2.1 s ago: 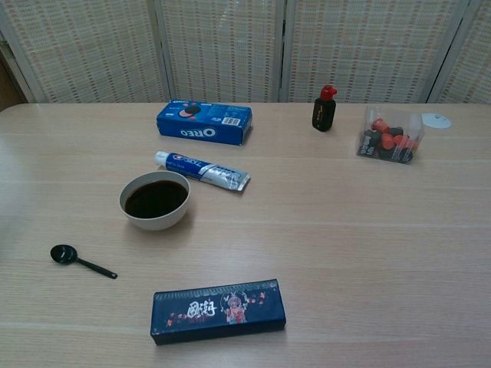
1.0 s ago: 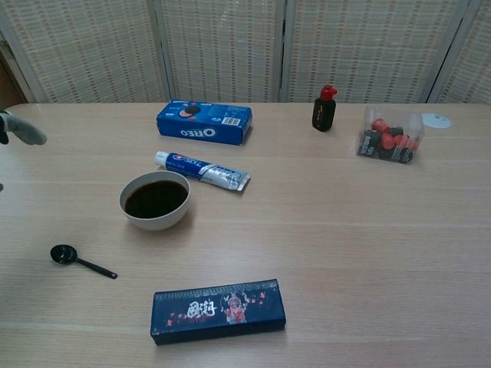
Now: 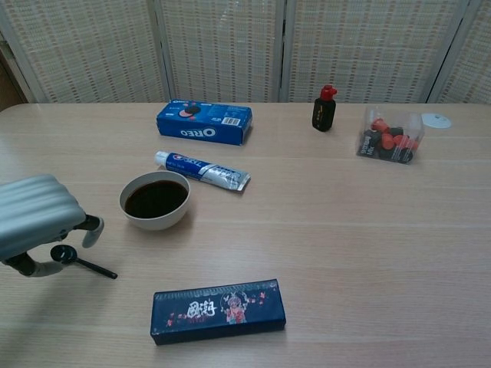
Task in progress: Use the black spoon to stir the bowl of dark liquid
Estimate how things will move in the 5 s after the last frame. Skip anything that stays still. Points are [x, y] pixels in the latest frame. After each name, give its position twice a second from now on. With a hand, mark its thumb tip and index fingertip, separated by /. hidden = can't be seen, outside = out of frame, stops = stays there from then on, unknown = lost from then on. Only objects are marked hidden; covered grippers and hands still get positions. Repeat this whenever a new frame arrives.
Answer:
black spoon: [81, 261] [81, 261] [81, 261] [81, 259] [81, 260] [89, 259] [75, 244] [56, 204] [80, 170] [137, 166] [154, 172]
left robot hand: [62, 267]/[85, 245] [81, 273]/[101, 255] [96, 272]/[109, 261] [97, 272]/[107, 263] [98, 273]/[106, 267] [99, 274]/[106, 270] [85, 259]/[91, 255] [71, 213]/[75, 208] [91, 164]/[94, 156] [143, 152]/[146, 144] [161, 159]/[162, 152]

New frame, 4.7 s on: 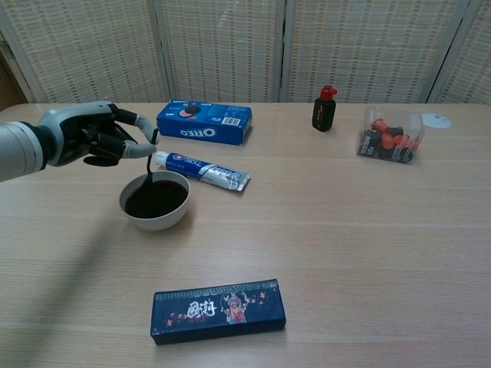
black spoon: [149, 163] [157, 179] [148, 183] [143, 195] [166, 187] [147, 188] [153, 194] [153, 189] [147, 194] [155, 191] [143, 186]
left robot hand: [155, 149]/[156, 142] [165, 166]/[165, 159] [156, 169]/[156, 163] [145, 185]/[147, 179] [171, 177]/[173, 171] [146, 173]/[147, 166] [156, 187]/[158, 181] [153, 178]/[154, 172] [146, 182]/[148, 177] [155, 180]/[157, 175] [141, 172]/[144, 167]

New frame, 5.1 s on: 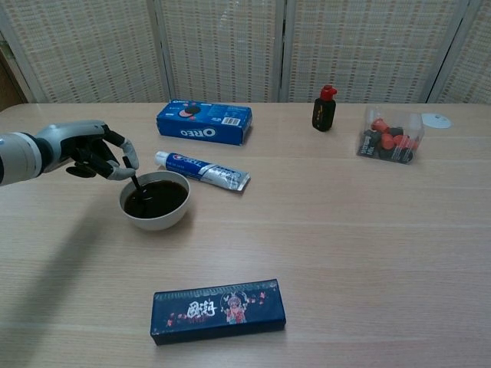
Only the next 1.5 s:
black spoon: [137, 186] [132, 193] [141, 196] [146, 196]
left robot hand: [134, 172]/[137, 166] [128, 186]/[140, 166] [84, 174]/[100, 138] outside

